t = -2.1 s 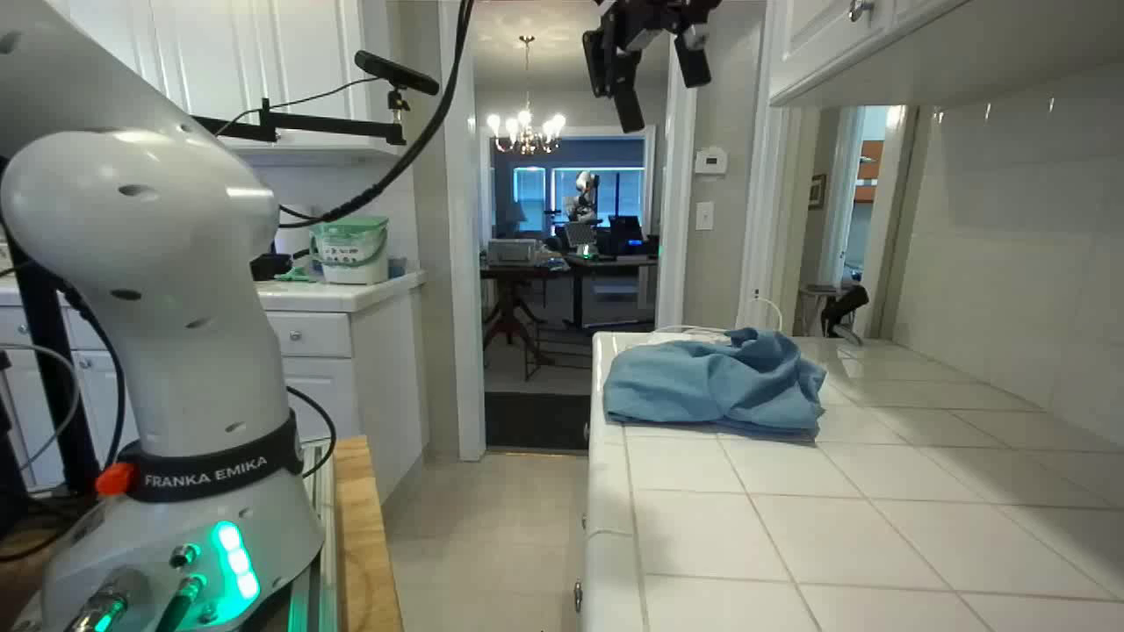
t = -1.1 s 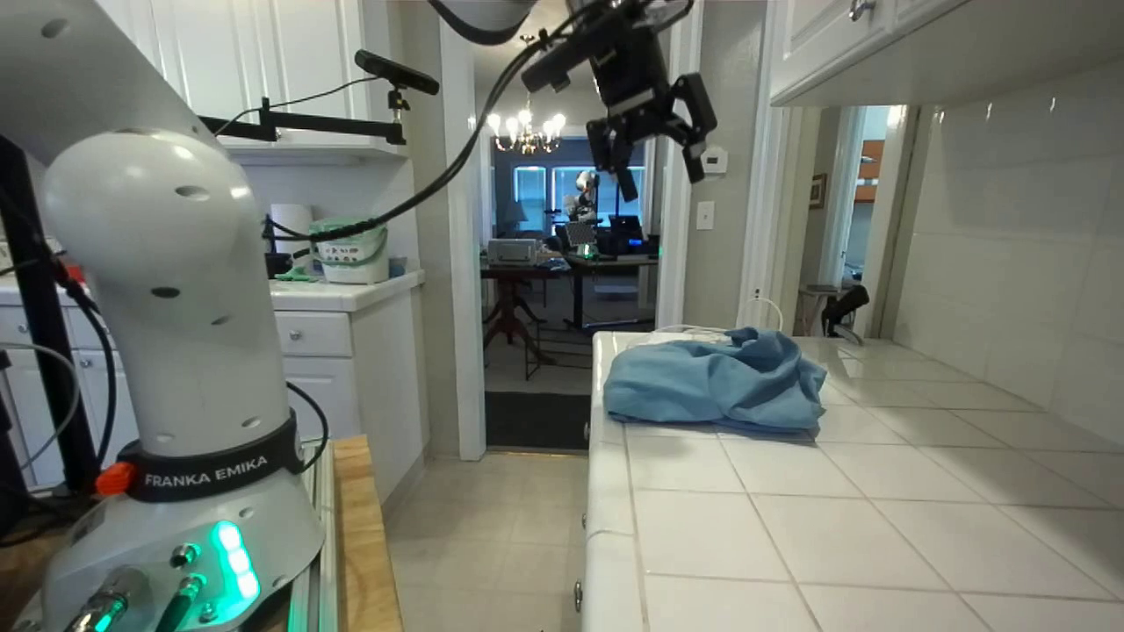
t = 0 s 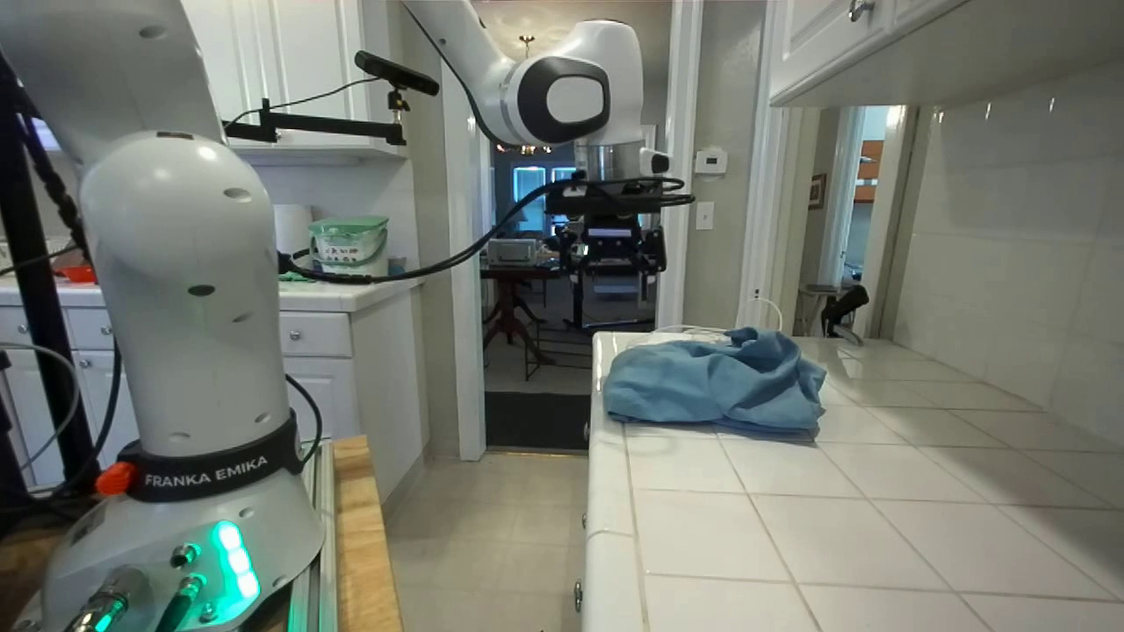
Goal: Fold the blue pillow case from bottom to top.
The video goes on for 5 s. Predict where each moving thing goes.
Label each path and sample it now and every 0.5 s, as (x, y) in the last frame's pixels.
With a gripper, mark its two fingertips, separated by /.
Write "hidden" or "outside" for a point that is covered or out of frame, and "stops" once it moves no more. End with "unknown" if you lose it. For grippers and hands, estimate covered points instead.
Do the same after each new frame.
gripper: (643, 298)/(586, 297) (621, 326)/(566, 325) (645, 334)/(590, 345) (651, 347)/(595, 360) (650, 351)/(596, 364) (658, 351)/(603, 370) (660, 350)/(607, 374) (654, 355)/(603, 381) (655, 366)/(622, 386) (653, 369)/(632, 384) (639, 363)/(636, 365)

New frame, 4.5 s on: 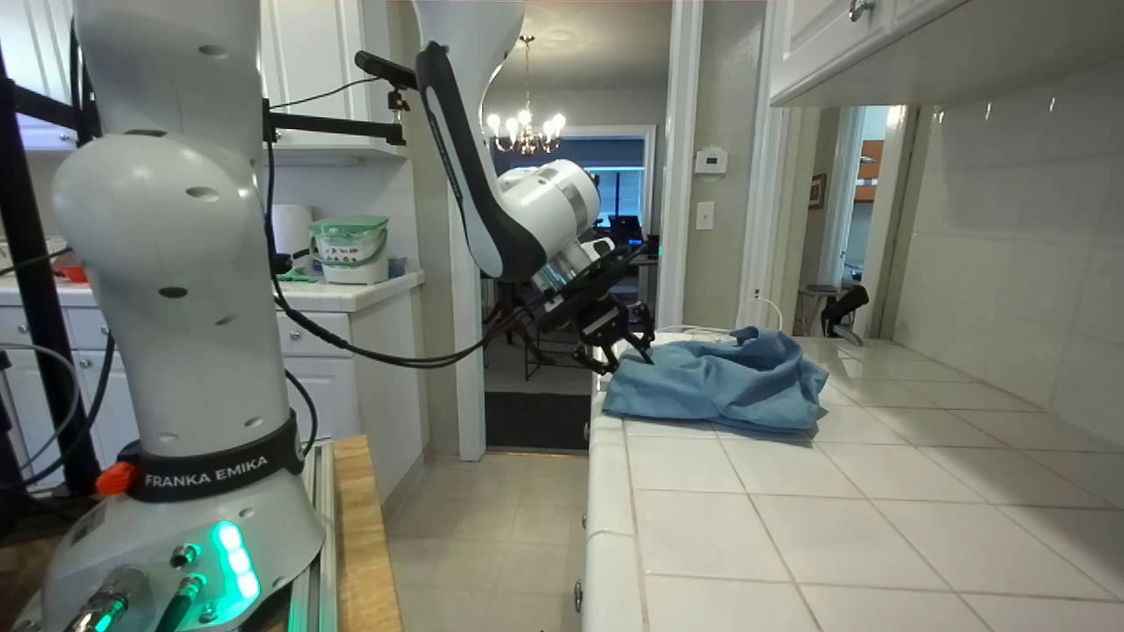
blue pillow case: (718, 383) (695, 372) (671, 363) (655, 362) (672, 358) (684, 360) (695, 361) (709, 364) (726, 373) (737, 378) (739, 374)
gripper: (653, 368)/(633, 382) (637, 363)/(635, 364) (617, 334)/(614, 335) (595, 344)/(592, 343) (640, 311)/(637, 310) (696, 268)/(693, 268) (686, 321)/(683, 321) (706, 343)/(703, 342) (734, 362)/(731, 361) (764, 387)/(760, 387) (767, 398)/(764, 398)

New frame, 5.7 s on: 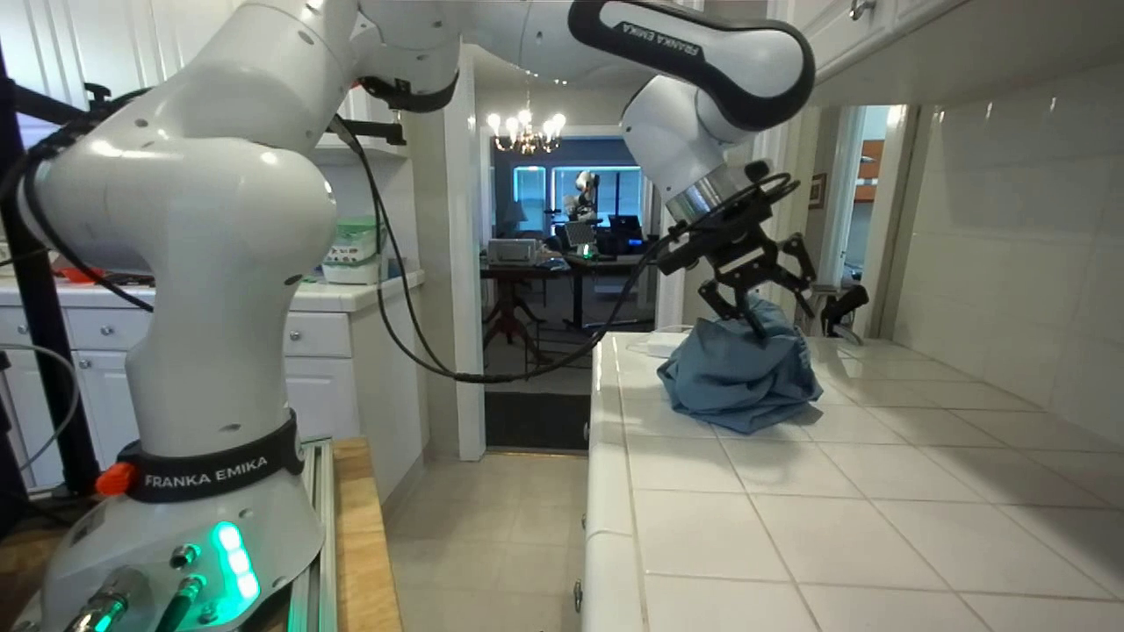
gripper: (806, 318)/(762, 336) (773, 248)/(723, 278) (744, 287)/(722, 296) (734, 300)/(734, 300) (731, 330)/(731, 330) (756, 351)/(755, 351) (769, 363)/(768, 363) (763, 379)/(763, 379) (764, 379)/(763, 379) (754, 340)/(754, 340) (717, 333)/(716, 333)

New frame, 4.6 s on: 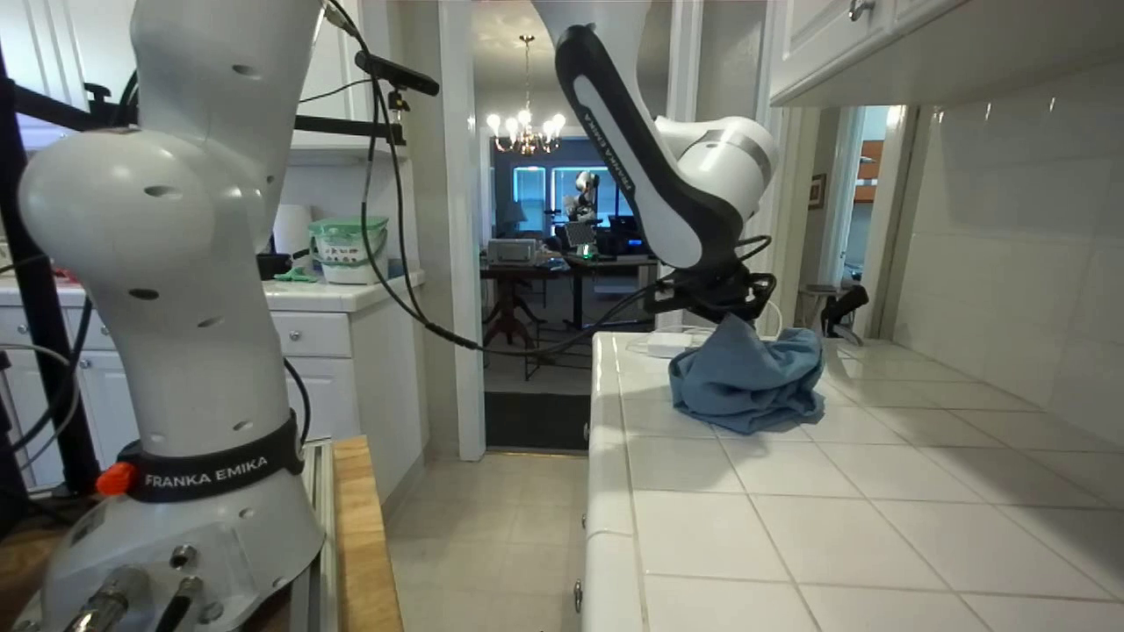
gripper: (747, 335)/(747, 335) (711, 336)/(710, 336) (725, 342)/(725, 342) (727, 336)/(726, 336) (729, 349)/(729, 349) (736, 361)/(735, 361) (741, 376)/(740, 376) (732, 416)/(731, 416) (734, 417)/(734, 417) (725, 399)/(724, 399) (733, 329)/(731, 329)

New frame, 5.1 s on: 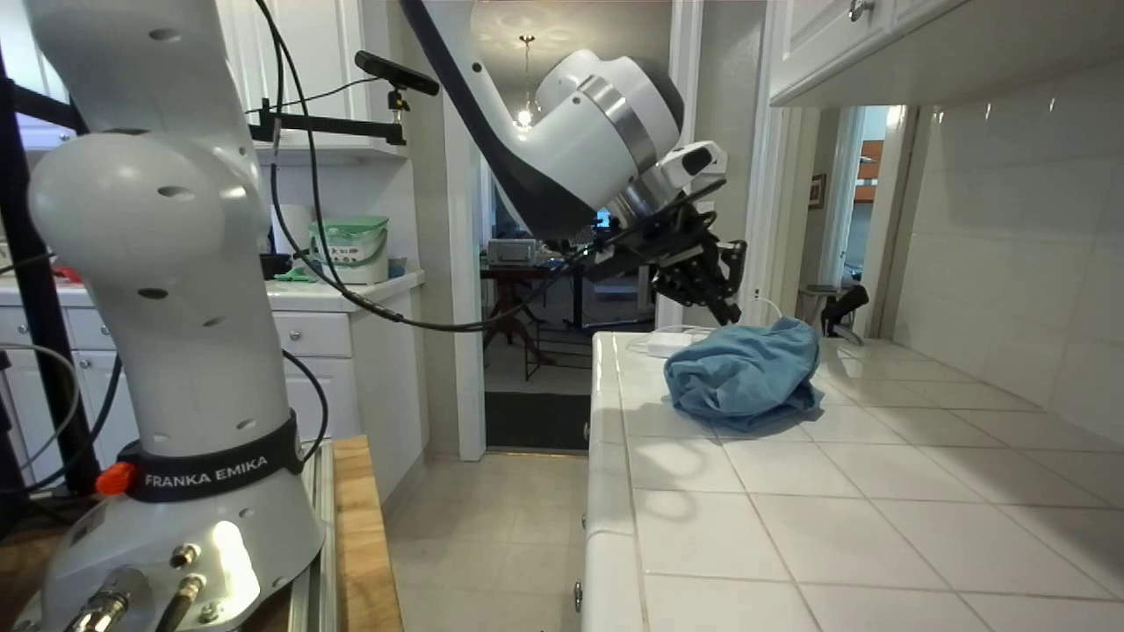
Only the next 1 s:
gripper: (733, 318)/(725, 320) (711, 302)/(676, 304) (682, 267)/(641, 263)

